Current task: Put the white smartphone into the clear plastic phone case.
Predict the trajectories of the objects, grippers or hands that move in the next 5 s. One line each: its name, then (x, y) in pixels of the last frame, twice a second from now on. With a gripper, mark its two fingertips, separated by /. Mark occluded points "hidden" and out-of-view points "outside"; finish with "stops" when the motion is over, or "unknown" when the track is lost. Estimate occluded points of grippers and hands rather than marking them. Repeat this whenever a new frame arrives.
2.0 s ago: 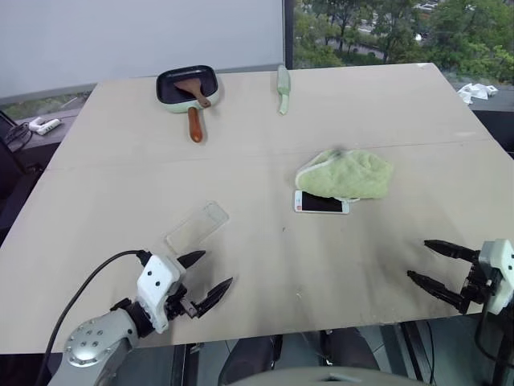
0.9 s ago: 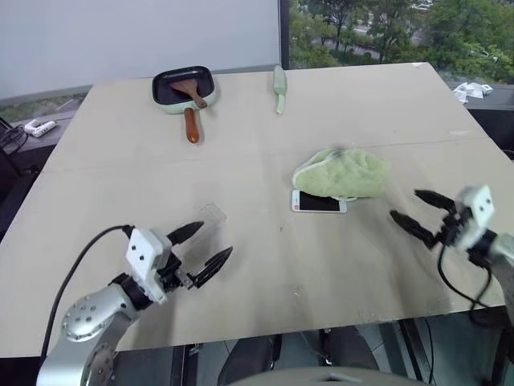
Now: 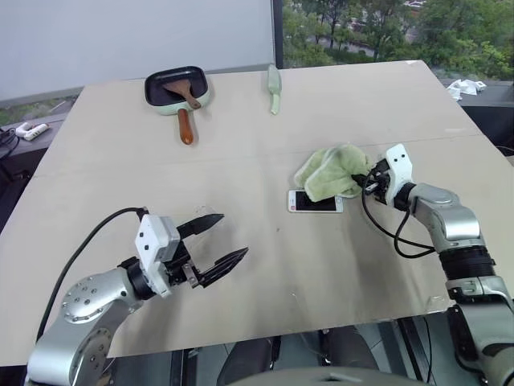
light green towel: (333, 172) (399, 80) (398, 121) (389, 124) (388, 137) (397, 140) (400, 142) (400, 142) (399, 141) (397, 141) (394, 140)
clear plastic phone case: (191, 230) (191, 230) (187, 232) (187, 232) (188, 232) (194, 229) (198, 229) (206, 230) (224, 231) (240, 236) (256, 241)
left gripper: (224, 215)/(248, 248) (226, 208)/(251, 240) (223, 211)/(249, 242) (222, 211)/(248, 241) (215, 216)/(241, 243) (187, 230)/(218, 249) (194, 233)/(221, 247) (210, 238)/(222, 245) (228, 238)/(232, 244) (237, 230)/(243, 250) (246, 223)/(254, 255)
right gripper: (356, 174)/(352, 177) (411, 84)/(409, 88) (406, 123)/(403, 126) (420, 85)/(413, 85) (417, 93)/(408, 97) (376, 171)/(364, 200) (367, 194)/(363, 235) (363, 194)/(361, 238) (360, 193)/(359, 239) (357, 193)/(354, 235) (354, 193)/(349, 231)

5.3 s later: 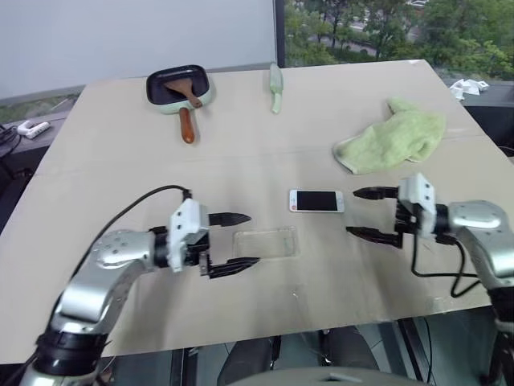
white smartphone: (316, 201) (316, 201) (315, 200) (313, 199) (309, 204) (296, 227) (291, 234) (288, 238) stops
left gripper: (251, 218)/(260, 259) (217, 208)/(237, 244) (211, 210)/(232, 245) (209, 215)/(230, 249) (210, 215)/(230, 248) (220, 210)/(233, 246) (240, 226)/(243, 236) (254, 235)/(255, 238) (264, 242)/(263, 245) (265, 244)/(265, 246) (266, 239)/(266, 242)
right gripper: (353, 193)/(346, 228) (335, 181)/(330, 213) (331, 181)/(327, 211) (329, 185)/(326, 211) (326, 192)/(326, 218) (313, 208)/(316, 239) (308, 215)/(311, 246) (306, 220)/(308, 251) (305, 223)/(306, 253) (305, 223)/(305, 253) (314, 217)/(314, 251)

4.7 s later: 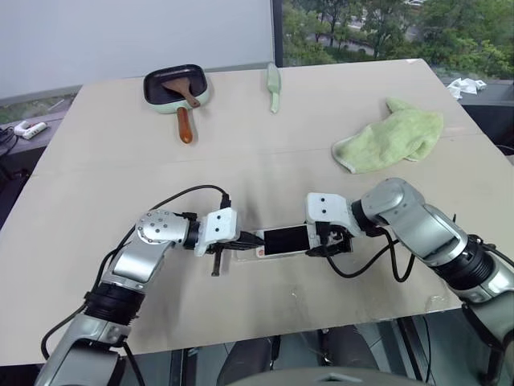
clear plastic phone case: (266, 244) (268, 244) (268, 244) (268, 244) (270, 244) (281, 241) (293, 238) (293, 237) (292, 238) stops
left gripper: (264, 241)/(264, 244) (267, 238)/(267, 240) (255, 241)/(255, 243) (243, 244)/(243, 246) (234, 245)/(234, 248) (249, 241)/(248, 243) (263, 236)/(262, 239) (260, 231)/(261, 234) (266, 227)/(267, 230) (279, 233)/(280, 236) (278, 236)/(279, 238)
right gripper: (305, 223)/(305, 253) (320, 213)/(320, 250) (321, 220)/(322, 245) (323, 226)/(323, 239) (324, 232)/(324, 235) (324, 231)/(324, 234) (324, 231)/(324, 234) (325, 223)/(325, 226) (319, 217)/(319, 221) (308, 222)/(308, 225) (310, 226)/(310, 229)

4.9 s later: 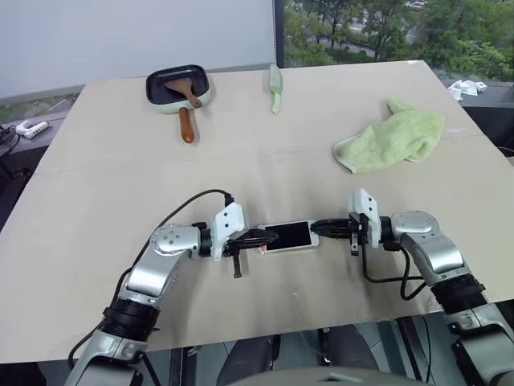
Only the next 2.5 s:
light green towel: (391, 140) (391, 140) (390, 142) (388, 146) (387, 148) (386, 150)
right gripper: (310, 226)/(310, 229) (309, 227)/(309, 230) (309, 229)/(309, 232) (309, 233)/(309, 236) stops

